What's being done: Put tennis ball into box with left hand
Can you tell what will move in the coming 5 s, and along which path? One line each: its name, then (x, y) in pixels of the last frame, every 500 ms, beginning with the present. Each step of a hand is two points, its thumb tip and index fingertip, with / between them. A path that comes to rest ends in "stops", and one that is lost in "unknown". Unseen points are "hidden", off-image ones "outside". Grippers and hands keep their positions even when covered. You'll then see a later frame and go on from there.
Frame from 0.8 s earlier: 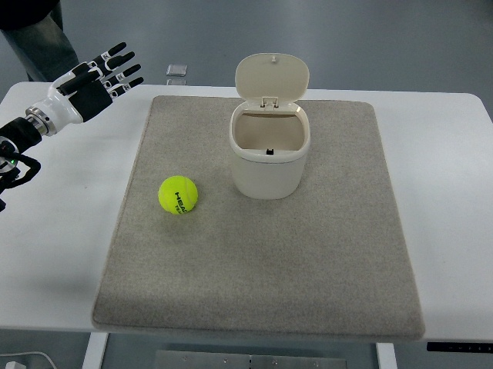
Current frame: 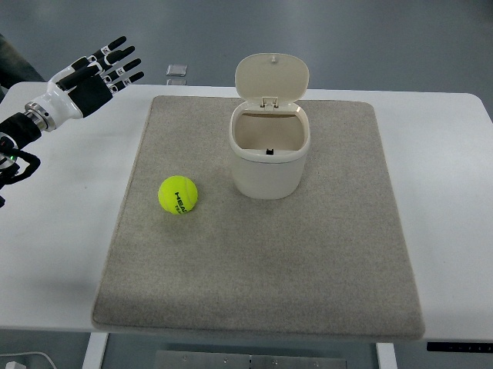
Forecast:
black and white robot hand: (98, 69)/(125, 38) (117, 89)/(140, 50) (136, 109)/(156, 61) (148, 133)/(170, 80) (149, 153)/(176, 102) (150, 173)/(182, 123) (159, 212)/(196, 164) (165, 217)/(201, 171) (167, 220)/(203, 175) (172, 220)/(201, 185) (175, 212)/(199, 181)

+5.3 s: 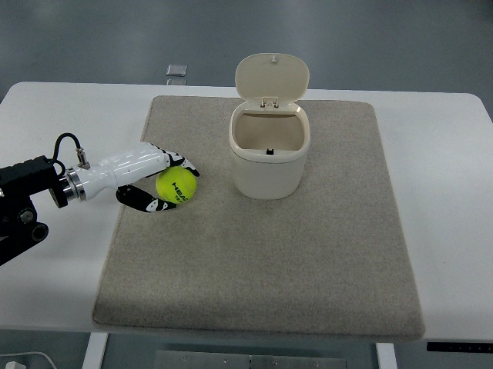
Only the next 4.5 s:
yellow tennis ball: (176, 184) (194, 130) (219, 111) (249, 116) (259, 127) (256, 142) (255, 149) stops
black and white robot hand: (176, 206)/(199, 175) (191, 152)/(221, 119) (212, 132)/(247, 102) (238, 135)/(278, 110) (233, 137)/(271, 98) (205, 138)/(238, 73) (181, 133)/(190, 58) (145, 109)/(139, 46) (108, 90)/(118, 47) (82, 86)/(115, 59)

